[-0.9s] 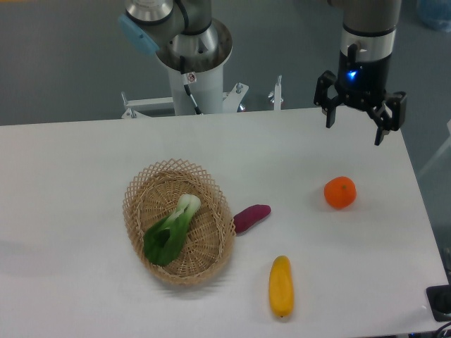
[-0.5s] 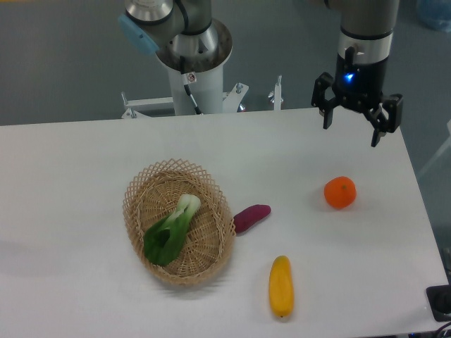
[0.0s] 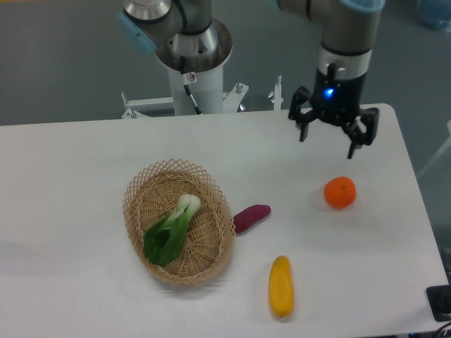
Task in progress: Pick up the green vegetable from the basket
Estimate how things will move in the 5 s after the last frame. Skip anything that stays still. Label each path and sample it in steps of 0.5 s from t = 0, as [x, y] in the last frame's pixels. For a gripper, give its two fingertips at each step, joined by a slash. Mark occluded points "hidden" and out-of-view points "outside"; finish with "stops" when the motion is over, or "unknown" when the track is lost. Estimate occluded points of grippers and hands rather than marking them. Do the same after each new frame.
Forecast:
green bok choy: [170, 232] [170, 232] [170, 232] [170, 232] [170, 232] [170, 234] [173, 237] [185, 239] [240, 225] [304, 199] [331, 189]
gripper: [351, 154]/[306, 139] [293, 175]/[250, 164] [238, 193]/[200, 180] [208, 211]/[174, 196] [203, 217]/[171, 201] [198, 216]/[179, 209] [196, 216]/[183, 210] [208, 217]/[194, 211] [262, 205]/[245, 200] [339, 178]/[322, 171] [362, 172]/[346, 164]

